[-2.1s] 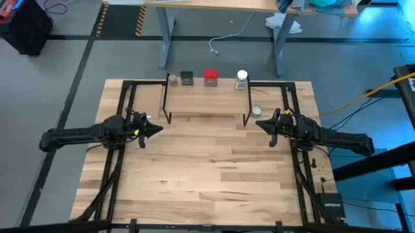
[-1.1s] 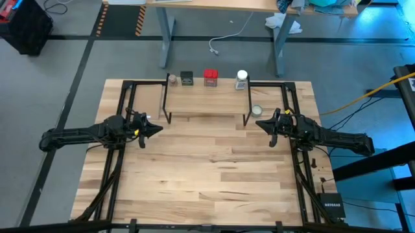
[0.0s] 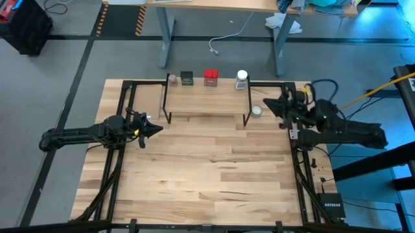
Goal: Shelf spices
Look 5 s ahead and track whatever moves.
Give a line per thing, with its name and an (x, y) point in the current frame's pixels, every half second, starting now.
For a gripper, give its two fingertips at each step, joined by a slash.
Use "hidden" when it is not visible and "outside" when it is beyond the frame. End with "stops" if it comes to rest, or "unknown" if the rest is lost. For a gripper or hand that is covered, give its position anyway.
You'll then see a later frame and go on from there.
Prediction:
robot's left gripper: (164, 129)/(164, 129) (164, 129)/(164, 129) (161, 120)/(161, 120) (147, 107)/(147, 107) (163, 94)/(163, 94) (168, 79)/(168, 79) (179, 85)/(179, 85) (181, 90)/(181, 90) stops
robot's right gripper: (261, 98)/(261, 98) (233, 81)/(233, 80) (222, 70)/(222, 69) (231, 64)/(232, 63) (241, 66)/(241, 65) (243, 68)/(243, 68) (243, 82)/(245, 76) (238, 85)/(244, 69) (238, 80)/(245, 65) (236, 88)/(241, 74) (236, 89)/(238, 82)

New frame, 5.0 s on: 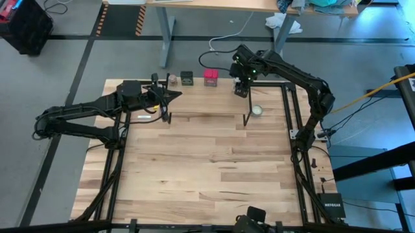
white-capped spice jar: (239, 79) (222, 87) (224, 113) hidden hidden hidden (224, 157) stops
robot's left gripper: (181, 92)/(181, 92) (181, 92)/(181, 93) (181, 96)/(181, 96) (181, 96)/(181, 96) (181, 96)/(181, 96) (181, 96)/(181, 96) (181, 96)/(181, 96) (179, 90)/(180, 94) (168, 78)/(173, 92) (166, 70)/(174, 83) (166, 65)/(171, 80)
robot's right gripper: (236, 89)/(238, 82) (221, 92)/(222, 83) (224, 120)/(225, 109) (217, 153)/(218, 143) (225, 158)/(226, 150) (226, 158)/(227, 151) (218, 163)/(220, 147) (219, 135)/(219, 120) (223, 103)/(225, 87) (228, 103)/(228, 86) (227, 101)/(228, 84)

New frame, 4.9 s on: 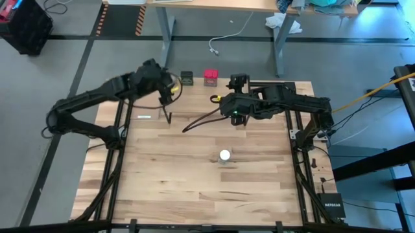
small pinkish spice jar: (172, 80) (172, 80) (172, 80) hidden hidden hidden hidden hidden (172, 156) stops
robot's left gripper: (167, 68)/(173, 82) (168, 67)/(170, 80) (174, 73)/(175, 85) (174, 77)/(175, 89) (173, 80)/(173, 87) (171, 91)/(171, 98) (182, 130)/(179, 138) (176, 151)/(175, 157) (174, 154)/(173, 164) (175, 140)/(174, 153) (165, 112)/(167, 126)
robot's right gripper: (227, 101)/(228, 85) (228, 103)/(228, 86) (229, 105)/(228, 88) (229, 105)/(228, 88) (229, 104)/(228, 88) (228, 104)/(228, 87) (224, 107)/(223, 90) (222, 106)/(222, 89) (217, 104)/(217, 87) (217, 101)/(216, 84) (215, 81)/(216, 67)

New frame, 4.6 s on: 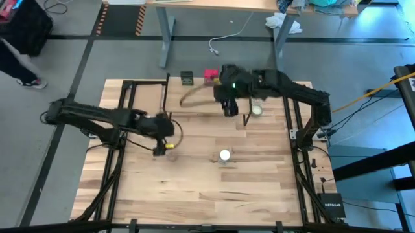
red-lidded spice tin: (211, 78) (211, 78) (211, 78) (211, 78) (208, 80) (204, 88) (203, 115) (202, 137) (203, 142) (203, 147) (201, 148)
robot's left gripper: (175, 131)/(174, 144) (163, 112)/(166, 126) (162, 114)/(164, 127) (162, 114)/(164, 127) (162, 114)/(164, 127) (162, 114)/(164, 127) (161, 115)/(164, 129) (163, 115)/(166, 128) stops
robot's right gripper: (217, 97)/(216, 80) (213, 81)/(215, 68) (211, 80)/(213, 66) (211, 80)/(213, 68) (211, 83)/(212, 76) (202, 89)/(202, 80) (207, 120)/(206, 110) (206, 143)/(205, 134) (205, 147)/(205, 139) (204, 149)/(205, 141) (202, 153)/(201, 139)

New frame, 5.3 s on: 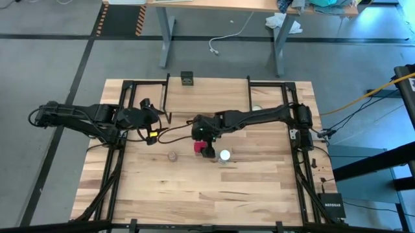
black spice tin: (187, 78) (187, 78) (187, 78) (187, 78) (187, 78) (187, 78) (181, 99) (178, 127) (179, 140) (179, 143) (181, 145)
robot's left gripper: (166, 114)/(168, 127) (170, 100)/(174, 114) (174, 79)/(179, 93) (181, 67)/(184, 81) (185, 72)/(186, 84) (187, 78)/(187, 83) (180, 95)/(180, 99) (177, 130)/(176, 134) (179, 139)/(178, 144) (179, 142)/(179, 146) (180, 141)/(180, 147)
robot's right gripper: (198, 153)/(198, 139) (199, 131)/(197, 116) (216, 102)/(218, 84) (224, 104)/(227, 86) stops

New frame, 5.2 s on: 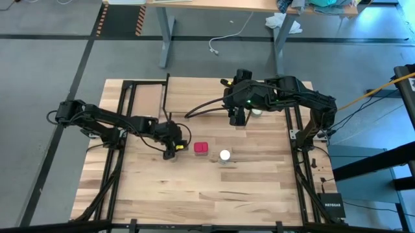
robot's left gripper: (181, 140)/(181, 150) (186, 136)/(185, 147) (158, 108)/(158, 121) (146, 109)/(146, 121) (148, 109)/(148, 121) (147, 107)/(148, 119) (164, 111)/(166, 122) (181, 130)/(181, 141) (180, 140)/(179, 150) (181, 140)/(181, 150) (187, 143)/(186, 147)
robot's right gripper: (223, 104)/(226, 86) (221, 105)/(225, 87) (221, 110)/(223, 90) (246, 96)/(254, 76) (265, 90)/(275, 71) (284, 94)/(292, 80) (259, 111)/(267, 96) (248, 112)/(257, 96) stops

